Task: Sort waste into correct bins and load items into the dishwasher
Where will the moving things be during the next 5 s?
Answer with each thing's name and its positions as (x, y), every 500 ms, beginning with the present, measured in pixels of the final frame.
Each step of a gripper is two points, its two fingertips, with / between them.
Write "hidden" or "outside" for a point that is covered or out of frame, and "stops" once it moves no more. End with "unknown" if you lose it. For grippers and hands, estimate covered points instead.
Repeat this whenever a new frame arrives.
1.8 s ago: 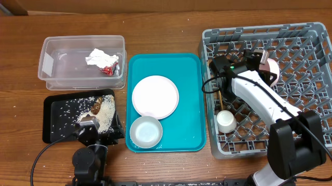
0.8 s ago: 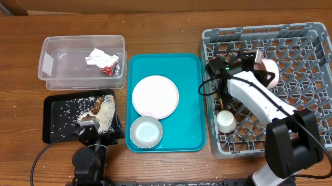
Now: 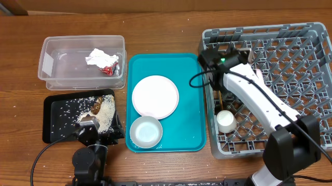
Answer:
small grey bowl: (146, 132) (146, 132) (146, 132) (147, 130) (174, 103) (262, 77) (301, 74) (289, 75) (289, 75) (292, 78) (284, 82)
robot's right gripper: (245, 80)/(256, 80) (170, 83)/(185, 82) (165, 115)/(176, 113) (161, 128)/(164, 128) (178, 113)/(178, 113) (293, 74)/(293, 74) (310, 89)/(310, 89) (292, 83)/(293, 84) (301, 82)/(301, 83) (299, 87)/(299, 87) (287, 87)/(289, 87)

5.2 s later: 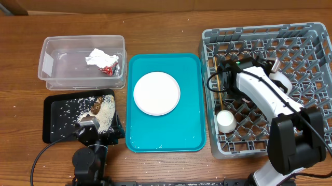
small grey bowl: (280, 85) hidden hidden (267, 101) (267, 101) (267, 101) (267, 101) (267, 101) (267, 101) hidden hidden
pale pink plate: (157, 94) (157, 94) (157, 94) (157, 94) (161, 91) (254, 63) (309, 53) (304, 65) (299, 67) (298, 69) (297, 71)
robot's right gripper: (281, 90)/(289, 92) (265, 80)/(279, 85) (184, 68)/(200, 68) (175, 97)/(184, 98) (188, 90)/(188, 90) (291, 70)/(291, 70) outside (311, 75)/(315, 75) (300, 72)/(304, 73) (228, 66)/(254, 67) (215, 89)/(250, 84)

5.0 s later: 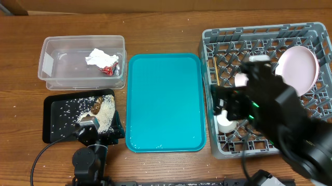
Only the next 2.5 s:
robot's right gripper: (215, 89)/(250, 84) (270, 88)/(311, 88) (249, 105)/(279, 105) (238, 105)/(266, 104) stops

